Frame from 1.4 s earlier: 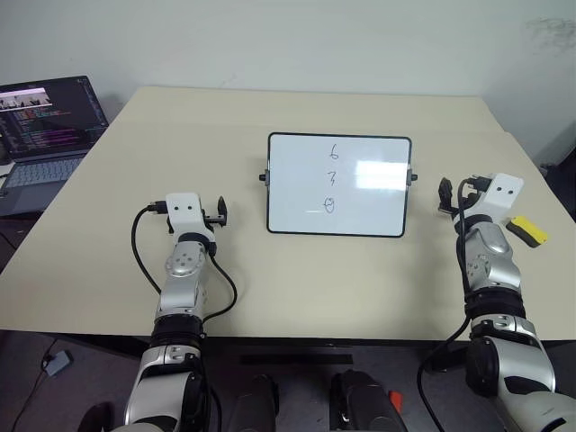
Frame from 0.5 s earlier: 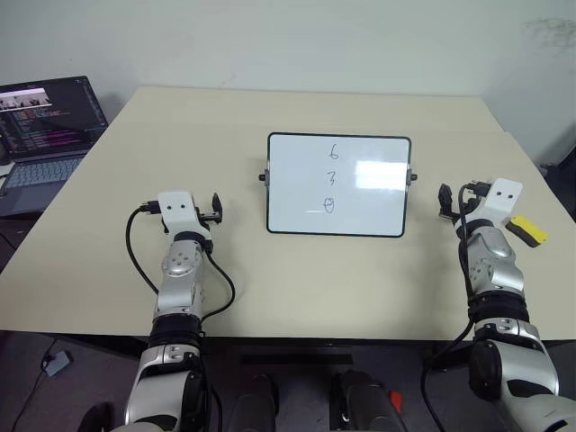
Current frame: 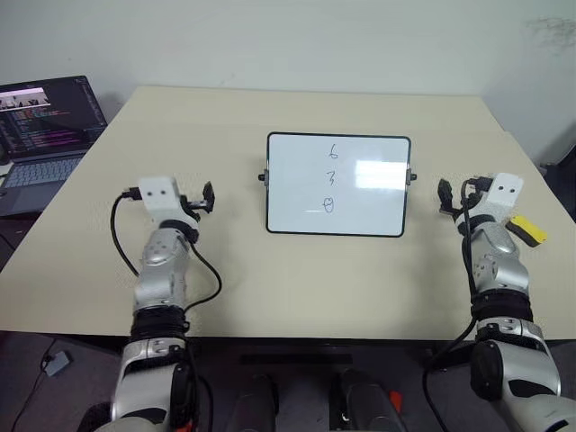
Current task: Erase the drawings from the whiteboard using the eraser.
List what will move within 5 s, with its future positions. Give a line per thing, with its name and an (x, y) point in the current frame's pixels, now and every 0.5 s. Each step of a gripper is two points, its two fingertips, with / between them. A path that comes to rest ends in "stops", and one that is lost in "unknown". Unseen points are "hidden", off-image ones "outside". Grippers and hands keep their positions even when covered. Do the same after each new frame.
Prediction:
yellow and black eraser: (527, 230) (527, 230) (527, 230) (527, 230) (526, 228) (525, 226) (524, 226) (519, 225) (515, 225) stops
left gripper: (210, 181)/(159, 184) (280, 196)/(241, 185) (350, 210)/(323, 186) (406, 223)/(388, 188) (402, 228)/(384, 191) (397, 229)/(378, 192) (391, 229)/(371, 193) stops
right gripper: (442, 178)/(491, 184) (464, 183)/(509, 179) (486, 188)/(527, 175) (515, 193)/(552, 170) (517, 216)/(544, 189) (508, 233)/(530, 204) (500, 241)/(522, 210) (498, 239)/(523, 210) (497, 237)/(526, 210) (504, 219)/(535, 192) (496, 222)/(530, 196)

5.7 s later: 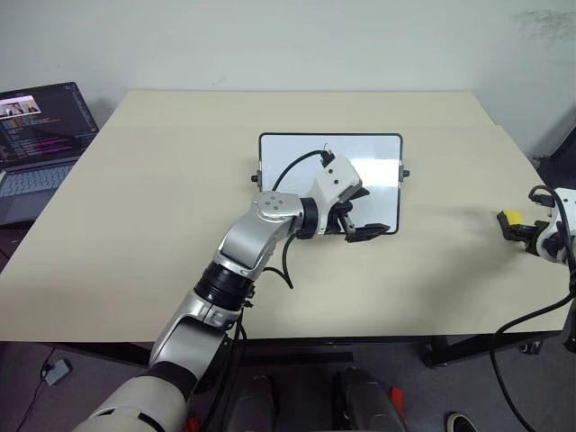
yellow and black eraser: (513, 225) (511, 223) (497, 173) (413, 151) (353, 150) (338, 145) (338, 148) (342, 151) (339, 153) (336, 154) (327, 149)
left gripper: (391, 227)/(370, 193) (390, 222)/(368, 189) (340, 206)/(318, 175) (278, 187)/(250, 157) (269, 186)/(239, 156) (270, 189)/(240, 160) stops
right gripper: (508, 228)/(521, 223) (507, 226)/(519, 221) (496, 179)/(508, 175) (412, 161)/(424, 152) (354, 161)/(363, 150) (339, 155)/(348, 144) (339, 158)/(347, 146) (344, 161)/(351, 148) (341, 163)/(348, 149) (338, 164)/(345, 151) (329, 159)/(336, 145)

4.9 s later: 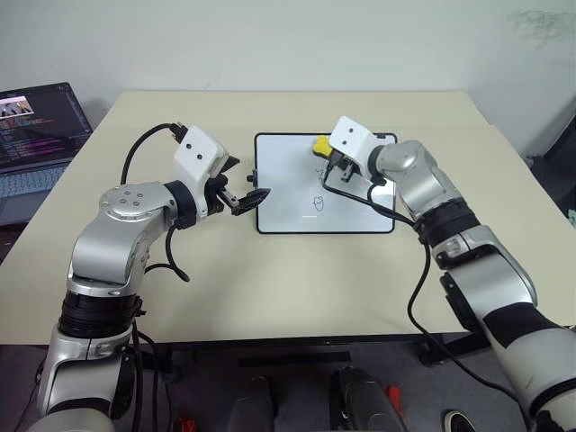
yellow and black eraser: (329, 149) (326, 148) (357, 145) (371, 131) (440, 92) (460, 122) (480, 151) (472, 148) (468, 141) (465, 141) (463, 140)
left gripper: (271, 190)/(240, 161) (272, 190)/(242, 160) (272, 190)/(242, 160) (266, 194)/(237, 165) (262, 204)/(233, 178) (277, 211)/(246, 188) (292, 219)/(258, 198) (290, 230)/(256, 212) (293, 235)/(260, 217) (294, 231)/(261, 212) (295, 216)/(261, 198)
right gripper: (331, 159)/(338, 146) (328, 158)/(335, 144) (358, 155)/(366, 142) (372, 143)/(384, 129) (436, 110)/(454, 99) (454, 136)/(471, 130) (472, 162)/(489, 160) (464, 158)/(481, 157) (461, 153)/(478, 150) (458, 153)/(475, 150) (456, 151)/(473, 149)

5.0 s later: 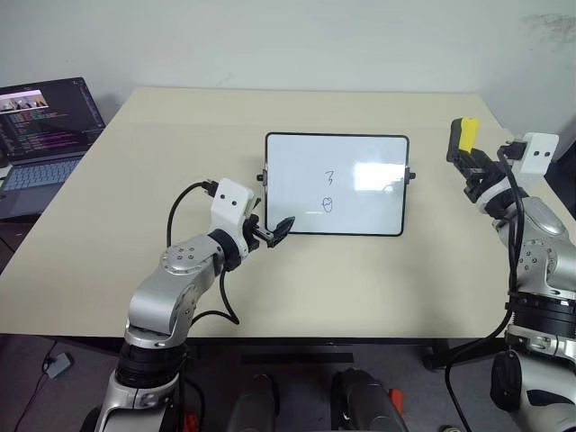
yellow and black eraser: (463, 140) (421, 144) (369, 149) (330, 148) (340, 154) (341, 157) (343, 173) (349, 172) (352, 166) (367, 135) (480, 137)
right gripper: (456, 151)/(473, 149) (419, 155)/(432, 148) (372, 159)/(379, 147) (337, 158)/(340, 142) (347, 163)/(348, 147) (347, 165)/(348, 148) (349, 181)/(349, 164) (355, 180)/(355, 163) (357, 174)/(358, 157) (369, 149)/(382, 133) (473, 148)/(490, 147)

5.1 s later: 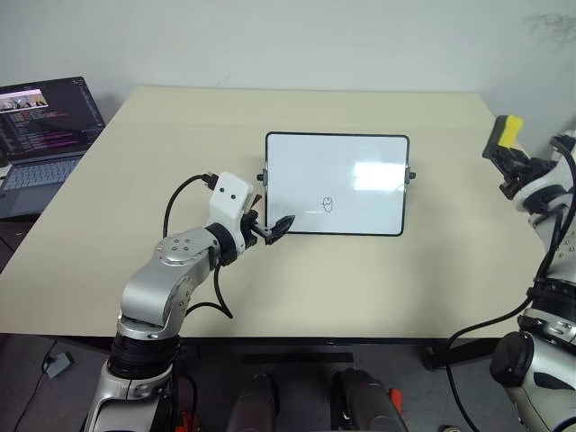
yellow and black eraser: (503, 137) (515, 164) (495, 179) (463, 171) (393, 164) (339, 184) (340, 186) (339, 203) (344, 212) (345, 188) (341, 204)
left gripper: (295, 215)/(262, 195) (297, 216)/(264, 195) (294, 221)/(261, 201) (290, 230)/(258, 210) (291, 233)/(261, 213) stops
right gripper: (494, 148)/(511, 149) (506, 173)/(523, 176) (486, 186)/(502, 188) (458, 181)/(473, 178) (396, 178)/(407, 164) (344, 195)/(349, 179) (345, 195)/(347, 179) (345, 211)/(345, 195) (350, 219)/(348, 204) (351, 196)/(352, 180) (346, 211)/(346, 196)

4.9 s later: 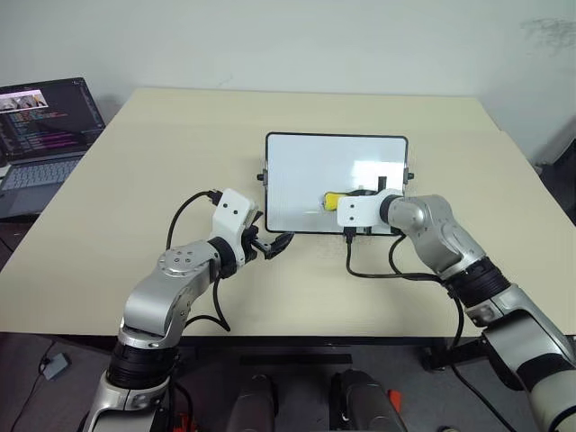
yellow and black eraser: (341, 201) (338, 216) (338, 199) (334, 200) (331, 214) (376, 191) (420, 167) (470, 179) (493, 219) (498, 233) (498, 232)
left gripper: (295, 232)/(264, 212) (295, 231)/(264, 212) (296, 230)/(264, 211) (297, 229)/(265, 210) (297, 229)/(265, 210) (313, 223)/(283, 201) (329, 217)/(301, 192) (364, 227)/(343, 194) (387, 250)/(372, 213) (390, 251)/(374, 213) (387, 256)/(372, 218)
right gripper: (347, 208)/(347, 193) (344, 223)/(343, 208) (343, 206)/(343, 190) (340, 207)/(339, 192) (337, 221)/(336, 206) (380, 200)/(384, 187) (423, 178)/(433, 167) (470, 189)/(484, 182) (492, 226)/(506, 221) (495, 240)/(509, 235) (491, 241)/(509, 234)

